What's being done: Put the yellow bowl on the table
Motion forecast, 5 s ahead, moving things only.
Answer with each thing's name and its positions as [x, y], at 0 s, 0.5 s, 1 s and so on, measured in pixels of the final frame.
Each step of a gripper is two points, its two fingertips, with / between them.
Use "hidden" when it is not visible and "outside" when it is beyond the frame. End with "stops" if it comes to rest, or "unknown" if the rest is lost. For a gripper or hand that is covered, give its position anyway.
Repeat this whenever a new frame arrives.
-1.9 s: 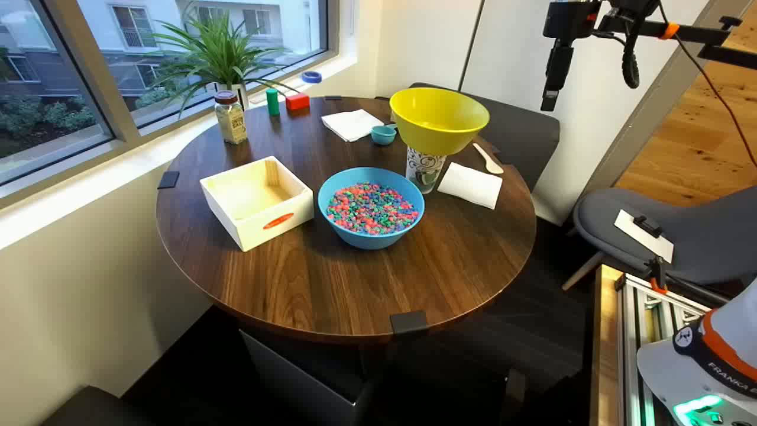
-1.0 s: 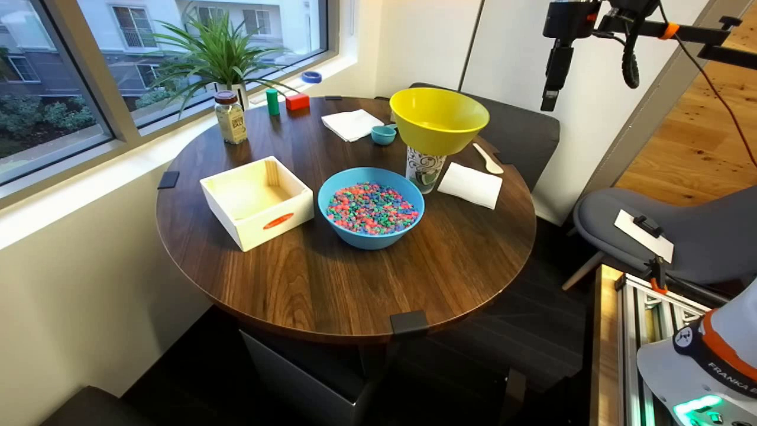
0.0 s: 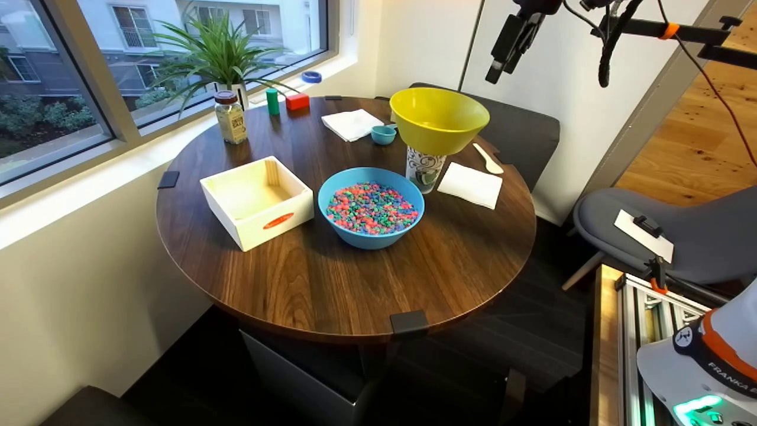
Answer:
yellow bowl: [439, 121] [439, 121] [439, 121] [439, 121] [439, 120] [433, 111] [429, 100] [425, 95] [425, 93] [432, 87] [439, 91]
gripper: [505, 72]/[490, 82] [483, 86]/[465, 91] [478, 94]/[459, 97] [470, 104]/[460, 105] [464, 105]/[463, 105] [457, 93]/[455, 93] [454, 76]/[453, 75] [449, 76]/[447, 75] [452, 75]/[450, 74] [460, 69]/[458, 69] [470, 76]/[468, 75]

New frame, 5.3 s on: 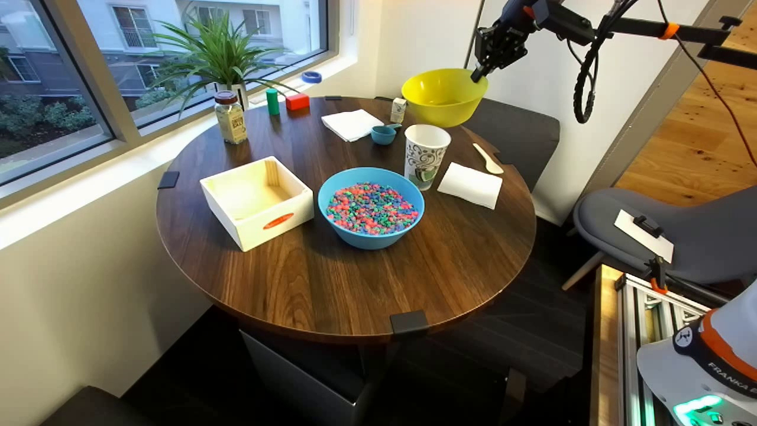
yellow bowl: [444, 97] [453, 110] [461, 133] [463, 134] [465, 136] [467, 138] [462, 143] stops
gripper: [476, 81]/[473, 80] [486, 92]/[484, 92] [491, 114]/[489, 114] [495, 125]/[493, 125] [495, 122]/[493, 122] [494, 121]/[492, 122] [490, 131]/[489, 131] [492, 127]/[481, 129] [498, 107]/[471, 111] [512, 91]/[479, 94] [519, 74]/[481, 78]

